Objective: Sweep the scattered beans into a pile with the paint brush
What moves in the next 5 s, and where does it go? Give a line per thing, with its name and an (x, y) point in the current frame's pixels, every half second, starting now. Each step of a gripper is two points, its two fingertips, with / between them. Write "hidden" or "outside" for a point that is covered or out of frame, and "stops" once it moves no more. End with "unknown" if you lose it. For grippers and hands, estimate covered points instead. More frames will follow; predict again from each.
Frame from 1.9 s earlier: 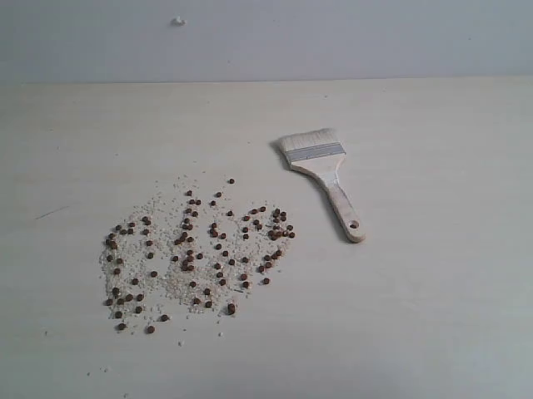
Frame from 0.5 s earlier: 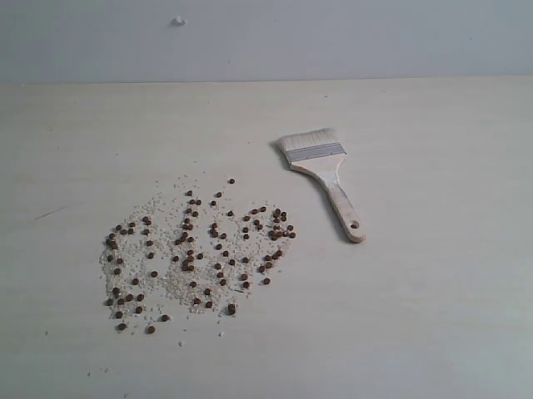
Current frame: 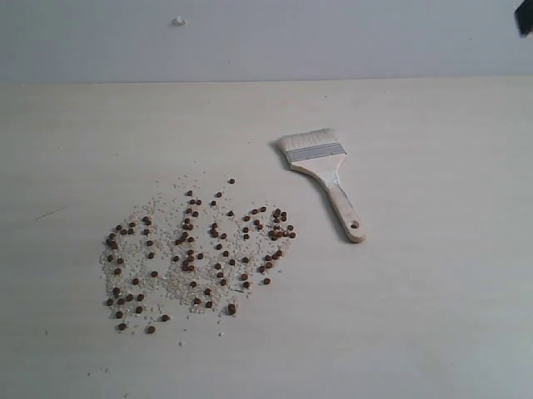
wooden paint brush: (325, 175) (325, 175) (325, 175) (325, 175) (325, 175) (322, 175) (321, 175) (321, 175) (317, 176) (321, 155) (333, 143)
robot's right gripper: outside (364, 189)/(374, 186) (331, 209)/(368, 201) (326, 220)/(361, 213) (325, 217)/(359, 210) (319, 221)/(353, 210) (319, 220)/(354, 211) (320, 221)/(351, 213) (328, 218)/(349, 212) (336, 167)/(357, 160) (354, 140)/(376, 130)

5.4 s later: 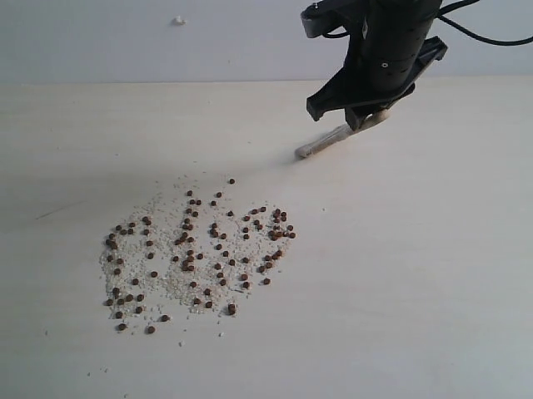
wooden paint brush: (341, 134) (338, 133) (336, 132) (340, 131) (342, 126) (345, 124) (340, 116) (310, 99) (245, 102) (208, 103) (198, 104)
robot's left gripper: outside (203, 66)/(244, 128) (316, 102)/(350, 163) (311, 100)/(353, 150) (321, 107)/(357, 149) (353, 132)/(359, 140) (352, 121)/(358, 129) (321, 81)/(327, 90) (269, 95)/(273, 101) (198, 69)/(200, 74) (206, 89)/(207, 95)
robot's right gripper: (351, 125)/(372, 114) (345, 116)/(367, 106) (342, 116)/(364, 106) (342, 105)/(364, 96) (340, 97)/(362, 87) (340, 97)/(361, 88) outside outside (351, 14)/outside (283, 135)/(299, 79) (247, 82)/(257, 58)

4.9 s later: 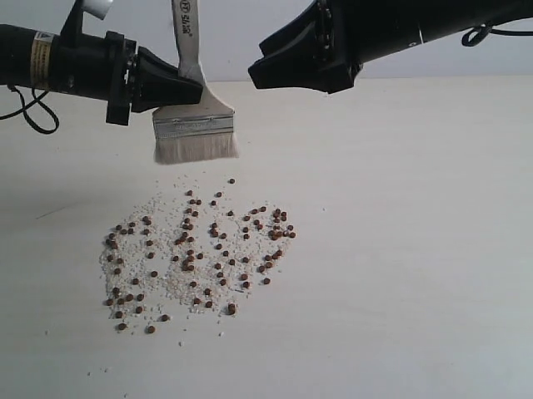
wooden paint brush: (192, 101) (222, 113) (242, 121) (251, 123) (260, 121) (270, 116) (285, 106) (311, 82) (297, 101) (297, 109) (331, 79)
robot's left gripper: (206, 88)/(207, 94) (237, 110)/(238, 117) (257, 120)/(257, 127) (267, 124)/(267, 132) (269, 126)/(268, 134) (270, 112)/(269, 141) (225, 103)/(225, 111) (69, 58)/(70, 58) outside outside outside
robot's right gripper: (250, 80)/(260, 56) (235, 87)/(246, 69) (232, 91)/(242, 71) (235, 97)/(243, 76) (239, 89)/(242, 83) (240, 87)/(242, 83) (287, 48)/(293, 44) (302, 22)/(309, 19) (286, 39)/(292, 37) (284, 49)/(290, 46) (284, 53)/(290, 50)

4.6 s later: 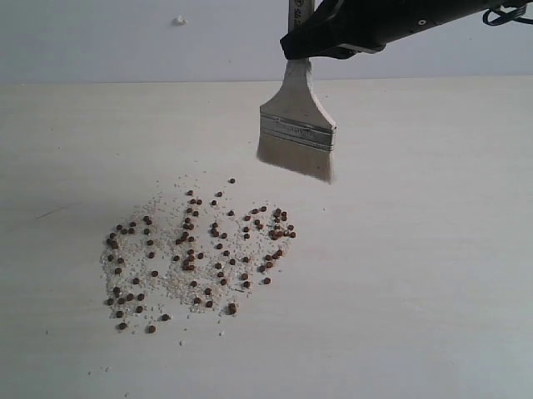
wooden paint brush: (297, 111) (339, 71) (382, 35) (382, 98) (362, 167) (304, 172) (247, 176) (216, 158) (217, 124) (189, 161) (161, 173)
brown beans and white grains: (191, 254) (191, 254) (191, 254) (191, 254) (190, 255) (185, 257) (181, 260) (178, 261) stops
robot's right gripper: (283, 50)/(289, 48) (291, 49)/(296, 46) outside (396, 39)/(407, 36) (348, 146)/(358, 143) (266, 165)/(275, 162) (191, 159)/(201, 155) (212, 98)/(222, 91) (195, 119)/(199, 111) (163, 152)/(167, 145) (126, 164)/(130, 154)

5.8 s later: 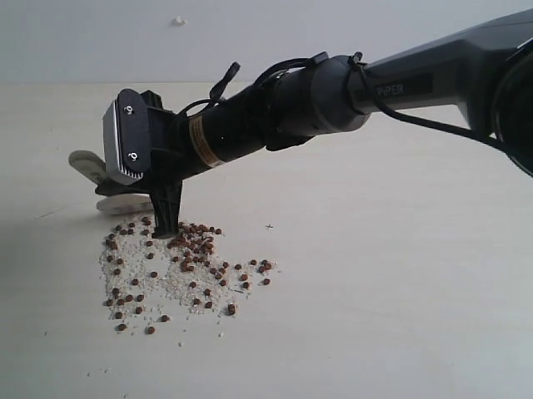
wooden paint brush: (117, 190) (132, 130) (148, 71) (136, 150) (120, 173) (105, 197) (90, 220) (71, 237) (53, 254) (114, 287) (102, 278)
brown beans and white grains: (178, 266) (178, 269) (177, 271) (177, 271) (179, 271) (180, 271) (182, 271) (187, 271) (192, 271) (195, 268) (198, 264)
robot's right gripper: (99, 194)/(98, 184) (85, 203)/(84, 194) (97, 14)/(102, 5) (125, 93)/(136, 93) (46, 158)/(60, 159) (66, 195)/(78, 194) (110, 177)/(121, 176) (123, 159)/(134, 158) (16, 180)/(30, 176) (91, 236)/(100, 230) (139, 181)/(147, 177)

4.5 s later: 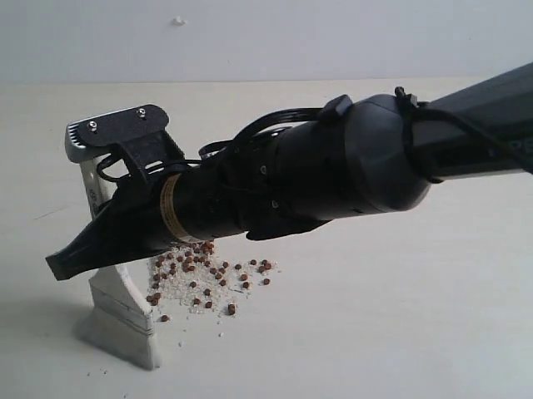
wooden paint brush: (114, 287) (102, 278) (90, 270) (107, 357) (147, 303) (182, 249) (209, 197) (237, 145) (245, 150) (241, 191) (237, 224)
brown beans and white grains: (195, 268) (198, 264) (201, 260) (201, 260) (201, 260) (202, 258) (203, 254) (204, 250) hidden hidden hidden
robot's right gripper: (91, 236)/(100, 230) (139, 181)/(147, 177) (60, 211)/(69, 205) (76, 302)/(83, 295) (123, 258)/(128, 252) (164, 209)/(169, 204) (168, 186)/(173, 181) (180, 91)/(188, 87) (302, 81)/(313, 77) (265, 198)/(276, 196) (219, 158)/(230, 158)

